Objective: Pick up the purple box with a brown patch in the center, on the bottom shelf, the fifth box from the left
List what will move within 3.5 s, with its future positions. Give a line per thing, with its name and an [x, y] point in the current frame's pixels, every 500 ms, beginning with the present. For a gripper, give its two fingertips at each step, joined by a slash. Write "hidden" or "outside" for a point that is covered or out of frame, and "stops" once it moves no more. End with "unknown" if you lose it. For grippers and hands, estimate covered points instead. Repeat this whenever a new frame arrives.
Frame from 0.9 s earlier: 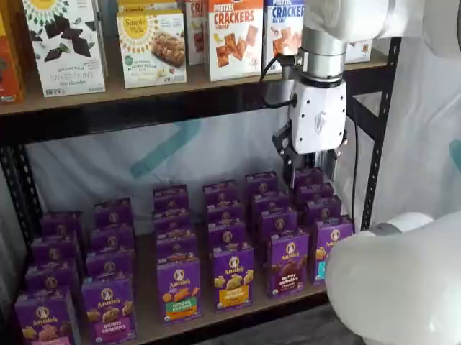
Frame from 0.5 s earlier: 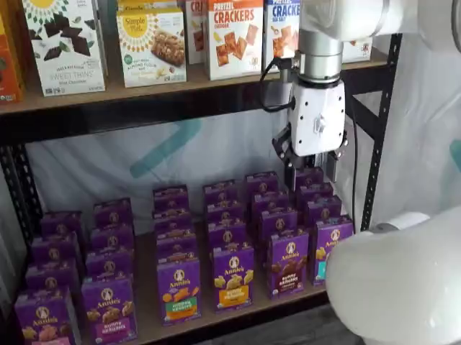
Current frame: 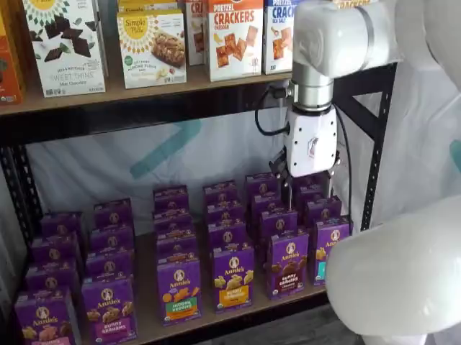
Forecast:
white gripper with black fingers: [288, 210]/[328, 201] [285, 228]/[323, 219] [285, 245]/[319, 236] [279, 260]/[313, 253] [276, 268]/[310, 261] [275, 266]/[308, 259] [275, 261]/[308, 254] [274, 257]/[307, 249]

